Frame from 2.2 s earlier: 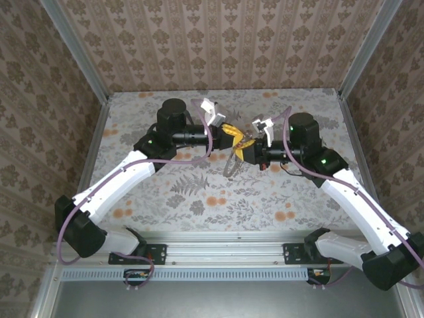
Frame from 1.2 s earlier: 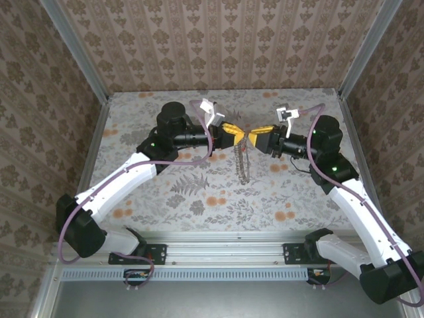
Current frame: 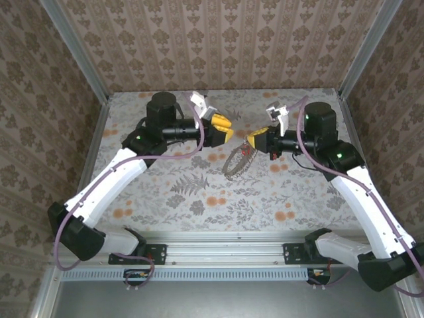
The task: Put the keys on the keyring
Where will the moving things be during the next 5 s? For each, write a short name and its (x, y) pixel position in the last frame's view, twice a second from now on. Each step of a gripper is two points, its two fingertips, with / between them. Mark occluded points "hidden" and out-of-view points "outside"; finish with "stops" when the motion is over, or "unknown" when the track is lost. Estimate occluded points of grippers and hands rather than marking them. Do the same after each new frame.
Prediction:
metal keyring plate with small rings: (239, 160) (239, 164) (240, 168) (240, 169) (239, 171) (239, 169) (242, 168) (241, 166) (238, 161) (241, 160) (240, 158)
key with red tag: (245, 150) (247, 155) (244, 158) (242, 159) (243, 160) (243, 160) (242, 158) (241, 156) (242, 152) stops
robot's left gripper: (231, 126)/(233, 134) (233, 135)/(235, 145) (240, 141)/(242, 150) (243, 143)/(244, 150) (243, 147)/(243, 149) (244, 146)/(244, 147) (243, 144)/(243, 145) (243, 142)/(243, 142) stops
robot's right gripper: (249, 138)/(249, 138) (247, 146)/(248, 146) (246, 148)/(246, 148) (245, 148)/(246, 147) (245, 148)/(245, 147) (245, 147)/(247, 144) (255, 150)/(259, 146) (247, 155)/(252, 149) (240, 157)/(244, 151) (240, 154)/(241, 154) (244, 154)/(244, 153)

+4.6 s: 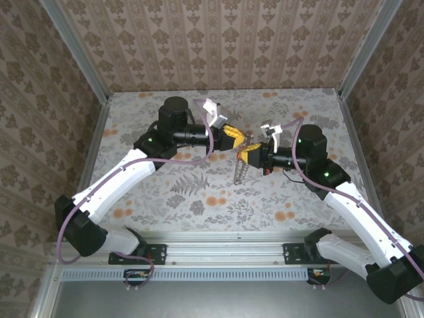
key with red tag: (240, 154) (244, 152) (248, 151) (247, 148) (247, 149) (247, 150) (246, 150) (246, 150) (248, 149) (247, 145) (247, 143)
robot's right gripper: (240, 154)/(241, 154) (245, 153)/(245, 153) (248, 152)/(248, 152) (247, 148)/(248, 148) (248, 146)/(248, 146) (247, 150)/(248, 150) (244, 151)/(244, 150) (243, 151)/(244, 151) (248, 151)/(248, 150) (247, 146)/(247, 145) (248, 142)/(248, 142)

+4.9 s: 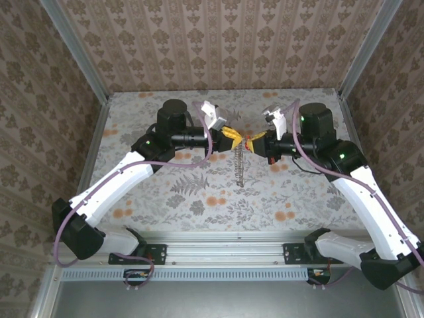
metal keyring plate with small rings: (239, 163) (237, 158) (236, 153) (231, 153) (226, 154) (225, 157) (225, 160) stops
key with red tag: (248, 143) (246, 141) (244, 139) (241, 149) (238, 161) (237, 174) (236, 185) stops
robot's left gripper: (241, 140)/(241, 140) (232, 133)/(234, 138) (202, 120)/(208, 124) (189, 120)/(196, 124) (188, 120)/(195, 124) (190, 121)/(197, 125) (191, 123)/(198, 126) (183, 117)/(202, 125) (149, 123)/(175, 127) (113, 153)/(138, 150) (132, 158)/(155, 159)
robot's right gripper: (248, 143)/(248, 143) (252, 143)/(252, 143) (246, 141)/(246, 141) (226, 118)/(227, 118) (234, 159)/(235, 159) (235, 174)/(236, 174) (233, 186)/(236, 186) (237, 172)/(255, 172) (287, 141)/(312, 145) (302, 145)/(327, 152) (289, 145)/(312, 148)

